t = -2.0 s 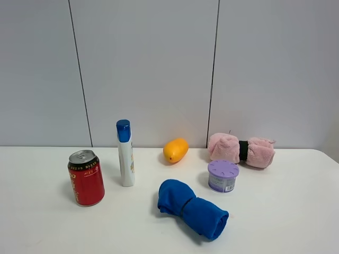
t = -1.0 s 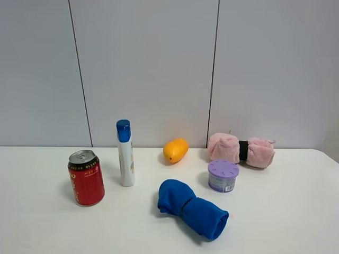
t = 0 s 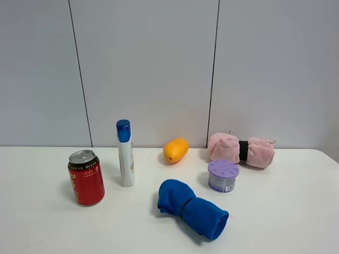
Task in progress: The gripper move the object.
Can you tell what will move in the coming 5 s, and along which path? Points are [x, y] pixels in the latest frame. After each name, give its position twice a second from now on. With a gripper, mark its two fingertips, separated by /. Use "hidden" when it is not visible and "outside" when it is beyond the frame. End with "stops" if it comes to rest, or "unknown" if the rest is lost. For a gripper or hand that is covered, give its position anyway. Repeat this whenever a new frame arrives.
black robot gripper: outside outside outside outside [122, 48]/[166, 53] [163, 71]/[211, 84] [188, 102]/[235, 118] [201, 135]/[241, 147] [203, 144]/[242, 156] [205, 154]/[243, 166] [207, 165]/[243, 178]

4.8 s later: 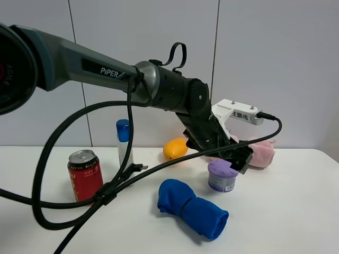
purple-lidded round container: [223, 176] [223, 176] [223, 176] [222, 176] [222, 176] [221, 172] [220, 134] [207, 127] [160, 160] [123, 176] [116, 191]
black robot gripper: [208, 159]/[245, 171] [207, 170]/[241, 184] [207, 168]/[240, 180] [208, 167]/[239, 177] [211, 176]/[237, 188] [210, 172]/[235, 182] [209, 135]/[236, 144] [195, 127]/[224, 137] [148, 159]/[176, 173] [111, 178]/[135, 193] [103, 192]/[127, 208]

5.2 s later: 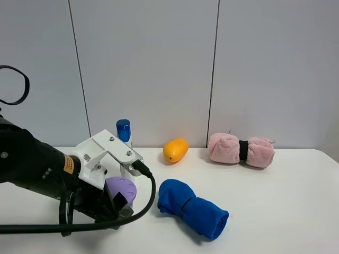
purple-lidded round container: [117, 199] [120, 211] stops
black robot gripper: [103, 200]/[127, 216] [107, 212]/[132, 227] [106, 210]/[136, 227] [103, 188]/[139, 209] [91, 108]/[124, 121] [33, 85]/[59, 99] outside outside outside outside outside

